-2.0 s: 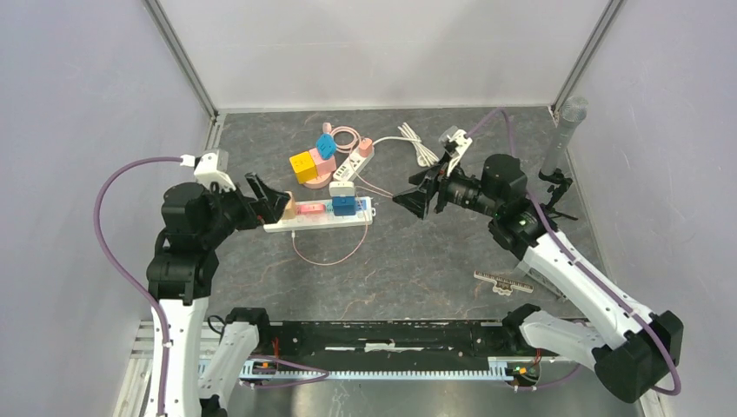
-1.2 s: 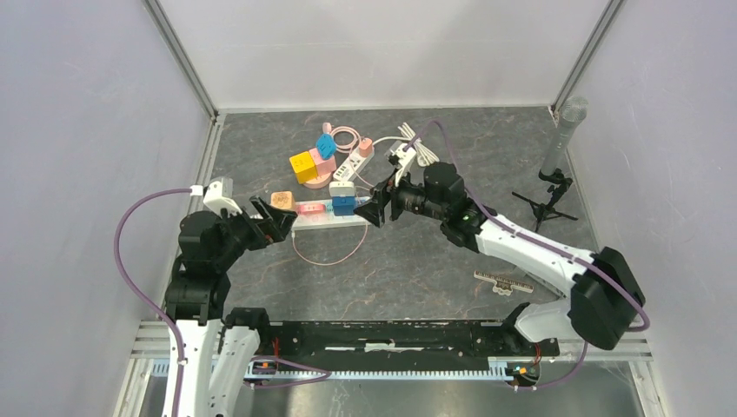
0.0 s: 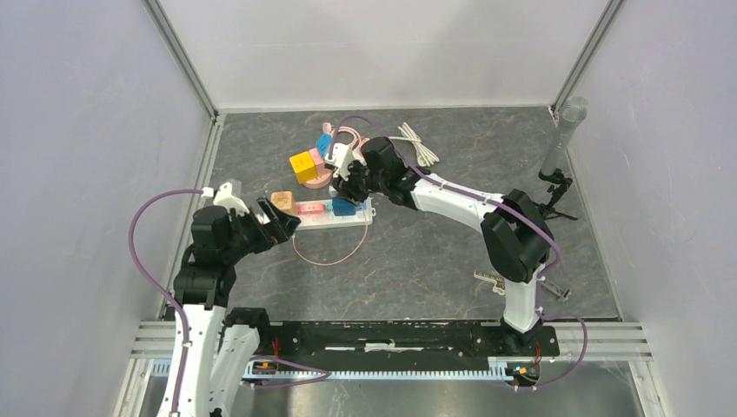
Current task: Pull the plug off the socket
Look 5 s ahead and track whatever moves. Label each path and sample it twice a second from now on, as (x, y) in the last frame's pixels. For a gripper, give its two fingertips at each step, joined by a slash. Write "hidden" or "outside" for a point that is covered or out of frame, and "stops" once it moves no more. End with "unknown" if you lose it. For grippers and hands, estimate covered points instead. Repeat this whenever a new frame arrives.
white plug adapter: (342, 189) (341, 196) (341, 204) (341, 206) (341, 209) (341, 210) (341, 210) (343, 208) (344, 206) (344, 204) hidden
dark blue cube adapter: (343, 205) (343, 213) (343, 223) (343, 226) (343, 229) (343, 230) (344, 230) (346, 228) stops
tan cube adapter: (283, 204) (286, 200) (290, 197) (292, 196) stops
robot's left gripper: (272, 229)/(298, 218) (282, 235)/(305, 223) (299, 243)/(316, 226) (307, 240)/(321, 222) (325, 240)/(340, 226) (327, 237)/(339, 226) stops
robot's right gripper: (337, 196)/(341, 185) (338, 196)/(340, 192) (341, 211)/(345, 206) (344, 215)/(351, 206) (344, 216)/(347, 213) (343, 219)/(346, 217) (342, 220)/(348, 214) (342, 216)/(345, 213) (346, 213)/(348, 211) (345, 212)/(347, 210) (343, 203)/(346, 201)

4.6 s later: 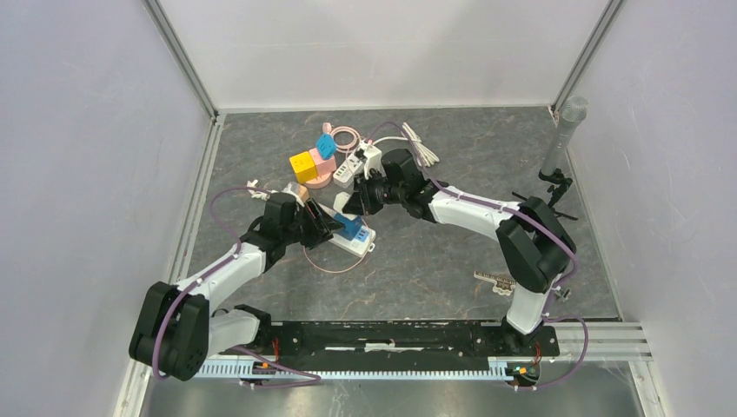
long white power strip: (329, 221) (327, 222) (326, 223) (325, 224) (325, 225) (325, 225) (325, 225) (325, 225) (326, 230) (327, 241) (327, 248)
white plug adapter: (344, 203) hidden hidden hidden hidden hidden hidden (466, 200) stops
dark blue cube adapter: (348, 226) (347, 223) (347, 222) (347, 222) (347, 222) (347, 222) (347, 222) (347, 222) (347, 230) (345, 244) (344, 251)
flat pink plug: hidden hidden (316, 213) (316, 213) (316, 213) (316, 213) (316, 213) (316, 213) (317, 217) (317, 226) (317, 232)
tan cube adapter: (297, 194) (297, 194) (296, 194) (295, 196) (295, 196) (295, 196) (295, 196) (295, 196) (298, 198) (299, 207) (298, 212)
thin pink cable: (348, 237) (348, 237) (348, 237) (348, 237) (348, 237) (348, 237) (348, 237) (348, 237) (351, 242) (354, 251) (354, 256)
robot's left gripper: (331, 236)/(342, 227) (324, 238)/(338, 228) (293, 227)/(318, 216) (285, 245)/(313, 235) (284, 246)/(313, 237) (276, 243)/(306, 233) (278, 251)/(307, 240) (279, 250)/(308, 240) (281, 253)/(309, 241) (295, 259)/(320, 242) (302, 260)/(323, 245)
robot's right gripper: (344, 210)/(346, 208) (347, 193)/(350, 191) (425, 163)/(429, 162) (468, 192)/(472, 191) (454, 203)/(474, 197) (391, 212)/(417, 196) (350, 235)/(370, 213) (330, 221)/(346, 199) (342, 233)/(355, 219) (335, 258)/(354, 244) (330, 252)/(349, 231)

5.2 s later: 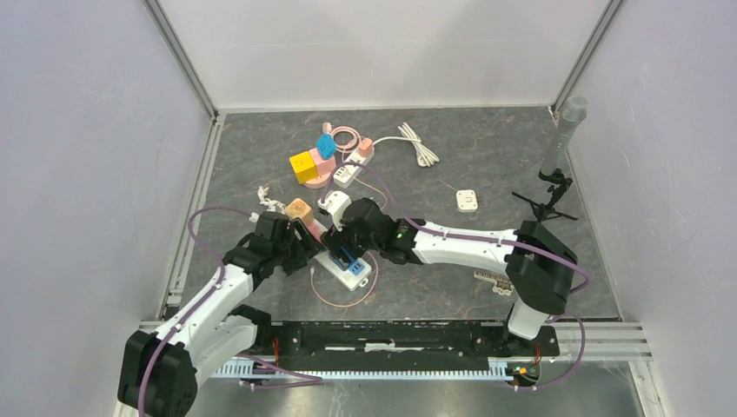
robot's left gripper: (305, 261)/(323, 247) (313, 256)/(325, 246) (300, 251)/(315, 240) (308, 265)/(322, 254) (312, 264)/(324, 254) (316, 261)/(324, 254) stops

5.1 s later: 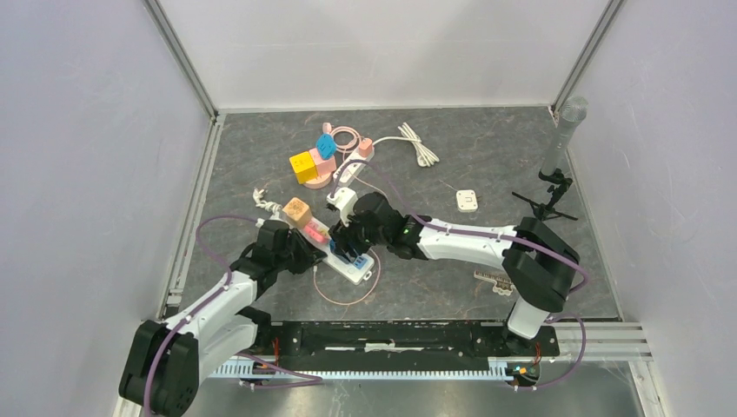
long white power strip: (327, 245) (328, 245) (328, 245) (328, 245) (328, 245) (328, 245) (328, 245) (328, 245) (328, 245) (335, 249) (341, 253)
dark blue cube adapter: (344, 245) (332, 242) hidden hidden hidden hidden (464, 220) stops
flat pink plug: (314, 233) (314, 233) (318, 234) (318, 234) (318, 234) (318, 234) (318, 234) (317, 233) (317, 233) (323, 236) (329, 239)
tan cube adapter: (297, 212) (297, 212) (298, 211) (298, 211) (298, 211) (298, 211) (298, 211) (297, 212) (297, 212) (304, 216) (311, 219)
robot's left gripper: (320, 258)/(324, 255) (318, 258)/(322, 255) (299, 246)/(316, 235) (279, 242)/(306, 227) (280, 245)/(306, 230) (279, 245)/(306, 230) (275, 245)/(302, 228) (262, 245)/(290, 227) (257, 246)/(285, 227) (265, 249)/(292, 231) (296, 260)/(319, 245)
robot's right gripper: (335, 251)/(347, 235) (325, 244)/(337, 225) (392, 199)/(412, 186) (464, 211)/(484, 203) (469, 218)/(487, 209) (453, 223)/(480, 208) (397, 219)/(417, 205) (326, 236)/(346, 216) (311, 239)/(327, 222) (321, 233)/(324, 229) (337, 246)/(342, 241)

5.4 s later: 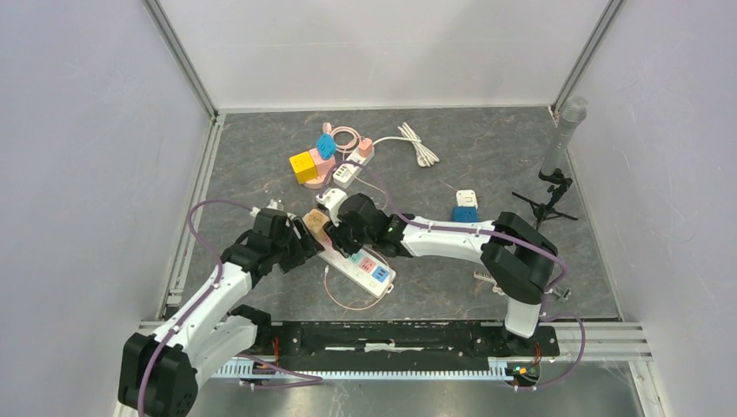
flat pink plug: (334, 242) (333, 242) (333, 242) (333, 242) (335, 242) (336, 231) (338, 217) (367, 197) hidden hidden hidden
robot's left gripper: (304, 259)/(323, 247) (310, 256)/(322, 249) (311, 259)/(323, 251) (313, 258)/(325, 251) (313, 259)/(324, 252) (314, 259)/(325, 251) (312, 260)/(324, 252) (303, 246)/(325, 231) (297, 246)/(321, 230) stops
robot's right gripper: (334, 246)/(342, 238) (333, 239)/(335, 237) (330, 244)/(338, 235) (335, 242)/(337, 240) (336, 241)/(339, 239) (333, 243)/(336, 241) (339, 222)/(342, 219) (409, 209)/(412, 207) (457, 233)/(460, 231) (467, 238)/(472, 236) (451, 243)/(473, 234)

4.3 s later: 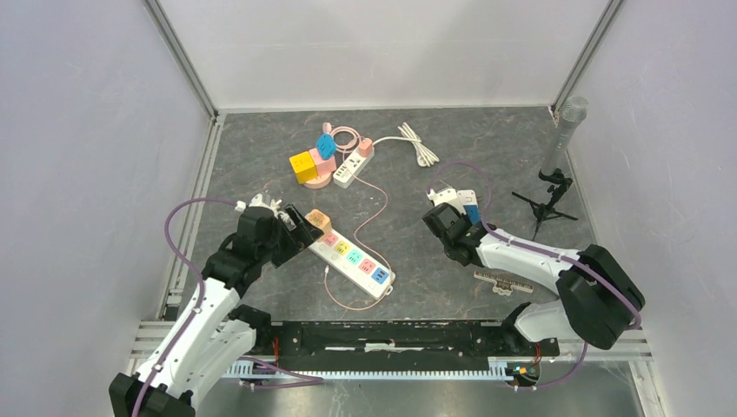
long white power strip: (347, 257) (347, 257) (347, 257) (347, 257) (347, 257) (347, 257) (353, 260) (358, 262) stops
tan cube adapter: (318, 223) (318, 223) (318, 223) (318, 224) (318, 224) (319, 225) (325, 226) (331, 228) stops
robot's left gripper: (297, 248)/(320, 231) (296, 246)/(320, 229) (290, 244)/(315, 227) (275, 247)/(302, 230) (267, 255)/(294, 237) (273, 262)/(299, 244) (290, 261)/(315, 244) (303, 252)/(320, 240) (306, 251)/(321, 241) (311, 250)/(325, 240) (318, 246)/(326, 240)
robot's right gripper: (464, 237)/(468, 236) (459, 243)/(479, 235) (416, 236)/(441, 223) (346, 228)/(368, 210) (317, 231)/(337, 211) (311, 232)/(322, 219) (327, 235)/(341, 221) (331, 239)/(345, 223) (327, 235)/(342, 219) stops

